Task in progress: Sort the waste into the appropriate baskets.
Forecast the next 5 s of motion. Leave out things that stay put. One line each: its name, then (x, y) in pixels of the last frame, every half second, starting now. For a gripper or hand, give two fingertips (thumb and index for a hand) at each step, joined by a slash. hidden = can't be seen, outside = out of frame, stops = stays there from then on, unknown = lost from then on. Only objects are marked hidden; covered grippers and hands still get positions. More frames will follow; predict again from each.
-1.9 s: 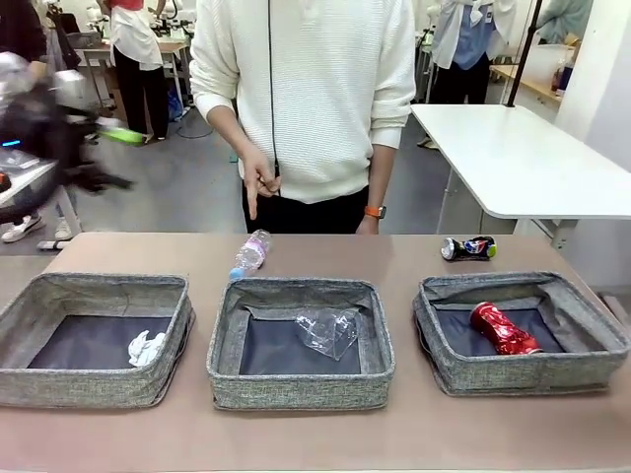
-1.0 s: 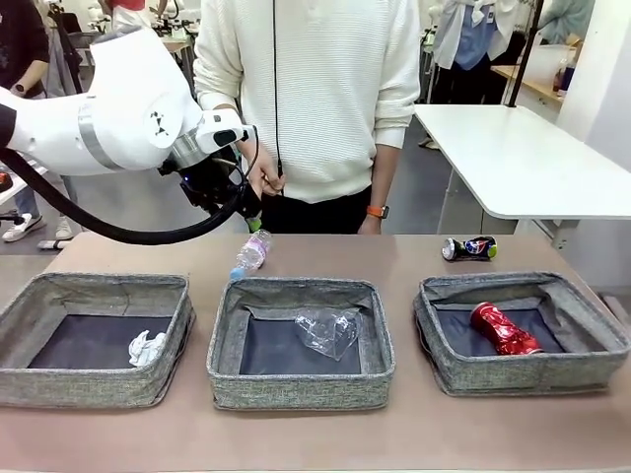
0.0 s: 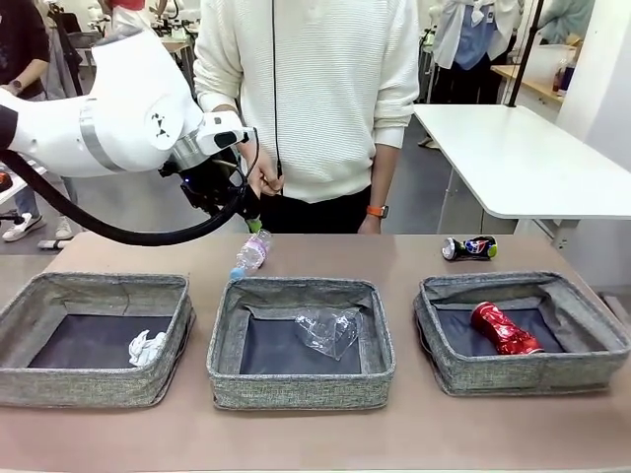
clear plastic bottle with blue cap: (251, 254) (251, 254) (251, 254) (251, 254) (251, 254) (250, 254) (243, 240) (227, 207) (211, 174) (195, 165) (214, 157)
hand on the left: (281, 186)/(259, 219) (282, 187)/(261, 219) (283, 187)/(263, 219) (282, 187)/(263, 219) (282, 187)/(262, 219) (281, 186)/(262, 219) (273, 193)/(256, 224) (252, 211)/(239, 236) (231, 229)/(223, 247) (230, 236)/(223, 253) (233, 236)/(226, 253)
hand on the right: (359, 238)/(365, 254) (359, 238)/(365, 254) (360, 238)/(366, 254) (359, 238)/(365, 254) (358, 238)/(364, 254) (357, 238)/(363, 254) (354, 238)/(360, 254) (348, 236)/(354, 252) (342, 234)/(348, 251) (338, 236)/(345, 251) (344, 235)/(351, 250)
robot's left gripper: (256, 228)/(222, 220) (264, 235)/(231, 232) (269, 246)/(237, 243) (269, 257)/(237, 252) (256, 263)/(247, 261) (255, 260)/(244, 259) (251, 260)/(242, 259) (191, 233)/(182, 232) (189, 172)/(176, 176) (207, 169)/(194, 175) (221, 158)/(211, 165)

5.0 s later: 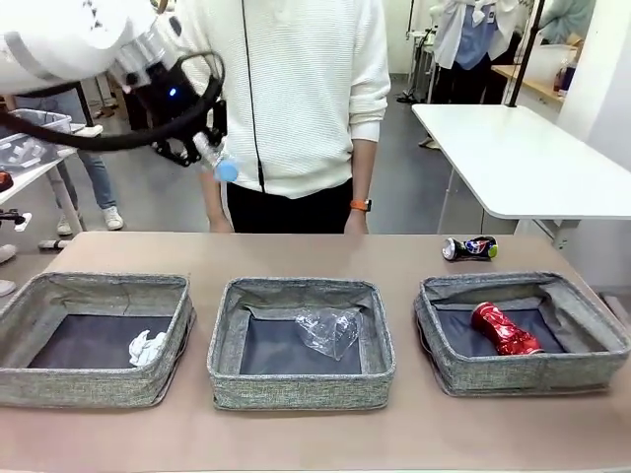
clear plastic bottle with blue cap: (214, 157) (235, 61) (278, 38) (289, 52) (292, 59) (293, 58) (294, 58) (294, 58) (294, 58) (294, 58) (285, 165)
hand on the left: (233, 236)/(226, 253) (252, 236)/(246, 253) (259, 236)/(252, 253) (260, 236)/(253, 253) (258, 236)/(251, 252) (258, 236)/(251, 252) (266, 232)/(259, 247) (278, 225)/(269, 241) (288, 214)/(274, 238) (298, 204)/(278, 234) (302, 202)/(281, 234)
hand on the right: (344, 235)/(351, 250) (357, 237)/(363, 253) stops
robot's left gripper: (221, 158)/(211, 165) (240, 72)/(227, 81) (286, 43)/(271, 52) (316, 50)/(299, 60) (312, 70)/(294, 79) (313, 67)/(295, 76) (313, 67)/(295, 76) (313, 67)/(295, 76) (313, 67)/(295, 76) (313, 67)/(295, 76) (313, 134)/(294, 140)

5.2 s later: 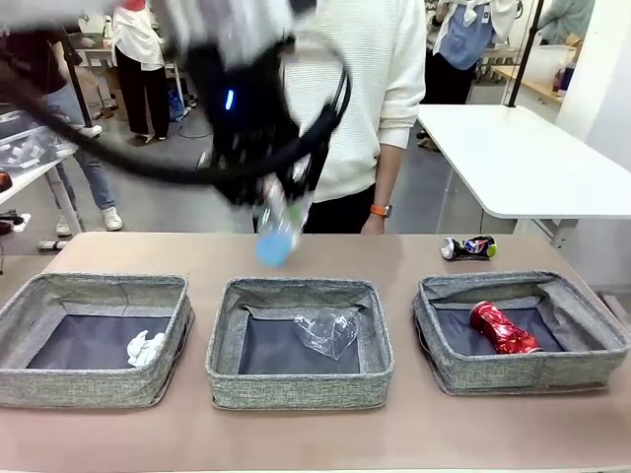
clear plastic bottle with blue cap: (281, 219) (283, 289) (287, 296) (287, 302) (274, 356) stops
crumpled clear plastic cup: (328, 332) (328, 332) (328, 332) (331, 331) (344, 326) stops
hand on the left: (303, 202)/(282, 234) (303, 202)/(282, 234) (301, 202)/(281, 234) (298, 202)/(278, 234) (283, 211)/(267, 237) (247, 236)/(240, 252) (245, 236)/(238, 252) (243, 236)/(236, 252) (254, 235)/(247, 252) (267, 235)/(260, 252) (267, 235)/(261, 252)
hand on the right: (361, 237)/(367, 253) (361, 237)/(367, 253) (361, 237)/(367, 253) (360, 237)/(366, 253) (354, 237)/(360, 253) (345, 236)/(352, 251) (346, 236)/(353, 252) (347, 236)/(354, 252) (356, 236)/(362, 252) (365, 236)/(371, 252) (375, 228)/(387, 245)
robot's left gripper: (301, 217)/(282, 220) (295, 310)/(280, 311) (307, 280)/(280, 285) (315, 278)/(278, 284) (327, 264)/(269, 276) (347, 233)/(293, 257) (156, 108)/(172, 180) (60, 167)/(69, 231) (56, 177)/(63, 239) stops

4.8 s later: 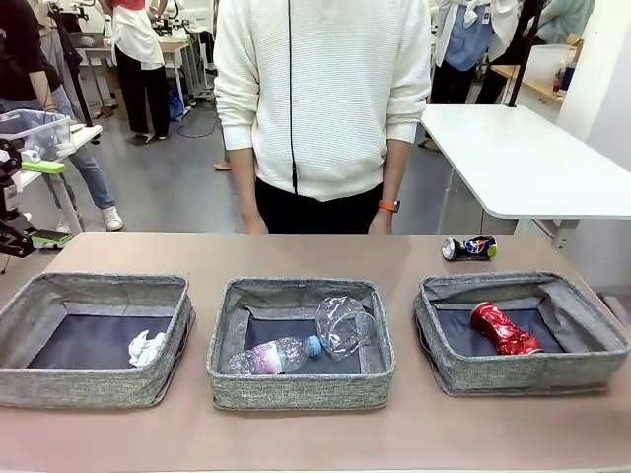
hand on the right: (369, 236)/(375, 251) (385, 217)/(406, 235) (401, 198)/(438, 219) (402, 194)/(442, 216) (399, 193)/(440, 216) (401, 194)/(440, 216) (400, 194)/(440, 216) (398, 193)/(439, 215) (396, 192)/(436, 213) stops
robot's right gripper: outside outside outside outside (548, 256)/(538, 259) (553, 188)/(523, 214) (544, 193)/(516, 220) (476, 203)/(483, 234) (469, 217)/(484, 246) (465, 226)/(477, 254) (458, 237)/(470, 264)

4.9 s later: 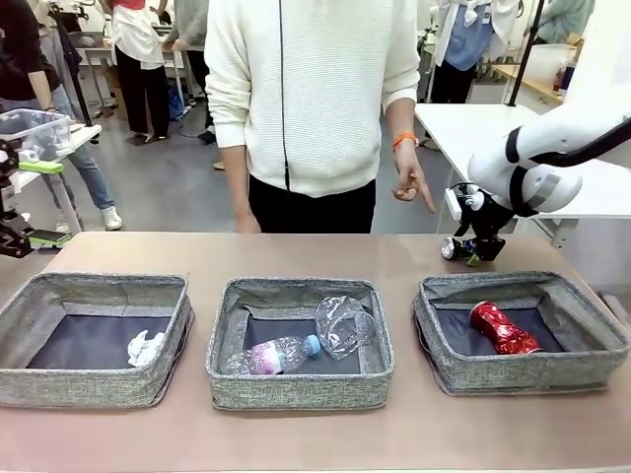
black Pepsi can: (469, 248) (469, 248) (471, 248) (475, 240) (509, 203) (531, 184) (533, 187) (516, 154) (430, 121) (357, 108) (325, 79)
hand on the left: (260, 235)/(253, 251) (260, 235)/(253, 251) (260, 235)/(253, 251) (258, 235)/(251, 252) (251, 236)/(244, 253) (239, 236)/(232, 253) (227, 236)/(220, 253) (228, 236)/(221, 253) (242, 236)/(235, 253) (254, 236)/(247, 253) (257, 236)/(250, 253)
hand on the right: (393, 191)/(434, 212) (393, 191)/(435, 213) (393, 193)/(435, 214) (393, 194)/(434, 216) (373, 219)/(395, 235) (354, 236)/(362, 249) (344, 236)/(351, 251) (345, 236)/(352, 252) (353, 237)/(359, 253) (361, 238)/(367, 254) (365, 239)/(371, 255)
robot's right gripper: (459, 237)/(470, 264) (462, 252)/(465, 259) (465, 251)/(467, 254) (466, 248)/(470, 255) (500, 194)/(499, 202) (512, 182)/(508, 191) (520, 184)/(516, 192) (520, 152)/(509, 159) (429, 131)/(408, 133) (338, 120)/(318, 121) (339, 102)/(318, 102)

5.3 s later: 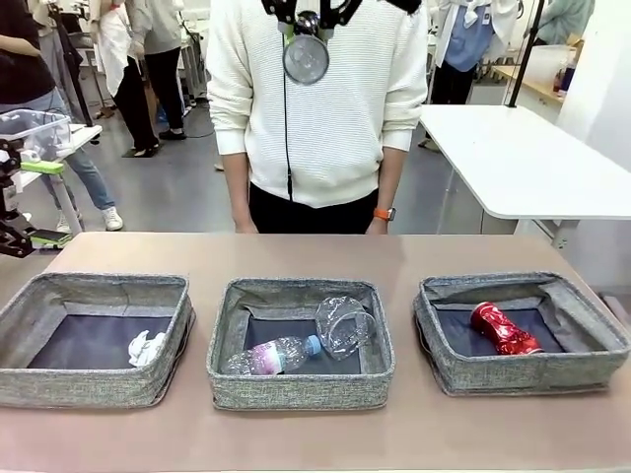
black Pepsi can: (307, 51) (301, 49) (298, 47) (298, 47) (298, 47) (298, 47) (312, 57) (391, 122) (480, 239) (481, 263) (482, 287)
hand on the right: (366, 239)/(372, 255) (364, 239)/(370, 255) (362, 238)/(370, 253) (359, 233)/(372, 248) (380, 230)/(402, 248) (406, 228)/(440, 249) (428, 225)/(470, 250) (430, 224)/(472, 249) (431, 223)/(472, 248) (428, 222)/(468, 246) (424, 221)/(465, 244)
robot's right gripper: (312, 59)/(290, 56) (304, 57)/(282, 53) (304, 56)/(283, 52) (304, 56)/(283, 52) (304, 56)/(283, 52) (304, 56)/(283, 52) (304, 56)/(282, 52) (410, 120)/(390, 118) (478, 264)/(461, 256) (463, 301)/(448, 291) (463, 302)/(448, 291)

